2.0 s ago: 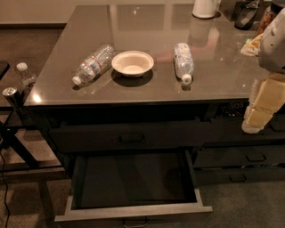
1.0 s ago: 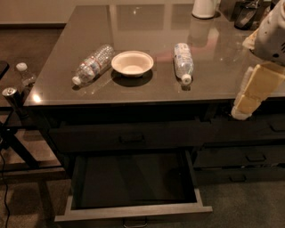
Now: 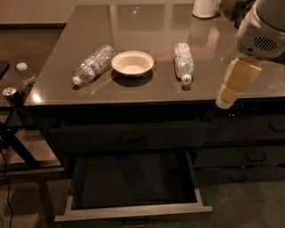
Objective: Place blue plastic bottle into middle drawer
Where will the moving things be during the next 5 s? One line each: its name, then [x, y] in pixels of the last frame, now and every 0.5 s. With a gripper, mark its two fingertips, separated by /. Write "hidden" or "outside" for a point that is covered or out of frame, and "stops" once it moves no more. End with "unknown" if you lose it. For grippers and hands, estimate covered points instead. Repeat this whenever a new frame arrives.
robot gripper: [222, 105]/[239, 41] [211, 100]/[233, 45] [195, 88]/[228, 54] [188, 84]/[231, 59] [181, 78]/[225, 57] [172, 71]/[218, 55] [169, 66]/[215, 53] [169, 64]/[216, 53] [168, 61]/[216, 51] [165, 61]/[212, 51] [163, 62]/[210, 52]

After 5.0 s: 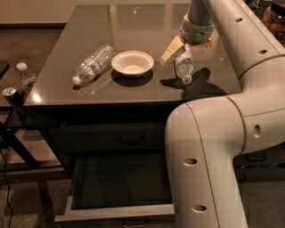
plastic bottle with blue and white label: [184, 62] [184, 62] [184, 62] [184, 62] [184, 61] [182, 59] [180, 54] [192, 55] [198, 56] [202, 57] [205, 59]
robot gripper: [163, 62]/[210, 52] [163, 66]/[209, 56] [163, 69]/[209, 59] [170, 71]/[203, 61] [177, 72]/[199, 61] [176, 71]/[196, 60] [175, 66]/[194, 56] [186, 68]/[205, 56] [192, 69]/[212, 57] [195, 71]/[215, 58] [198, 74]/[219, 61]

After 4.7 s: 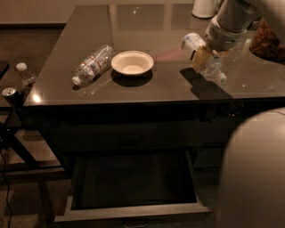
plastic bottle with blue and white label: [203, 57] [206, 61] [209, 64] [212, 69] [216, 85] [218, 98] [208, 110] [192, 132] [182, 148] [172, 160] [164, 169]
robot gripper: [196, 71]/[216, 59] [199, 75]/[220, 62] [202, 78]/[223, 65] [205, 84]/[226, 70] [209, 101]/[229, 86] [211, 114]/[231, 98] [201, 127]/[221, 111] [187, 150]/[205, 133] [177, 166]/[196, 149] [167, 177]/[185, 161] [159, 185]/[176, 170]

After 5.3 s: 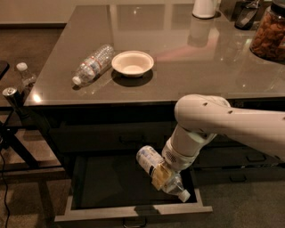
plastic bottle with blue and white label: [161, 172] [161, 180] [159, 184] [158, 186] [153, 185] [149, 183] [148, 182] [145, 182] [142, 181] [141, 179] [140, 182]
robot gripper: [156, 188]/[173, 173] [156, 194]/[171, 181] [154, 197]/[169, 184] [153, 199]/[168, 186] [149, 197]/[163, 185] [145, 195]/[159, 183] [143, 194]/[157, 182] [140, 193]/[155, 182] [138, 192]/[152, 181] [136, 191]/[150, 180] [135, 194]/[149, 183]

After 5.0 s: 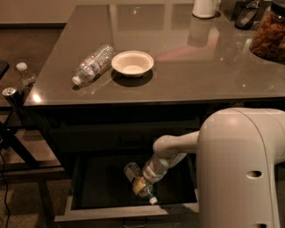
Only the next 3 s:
robot gripper: [135, 194]/[149, 183] [133, 195]/[147, 184] [131, 192]/[145, 182] [131, 193]/[145, 182] stops

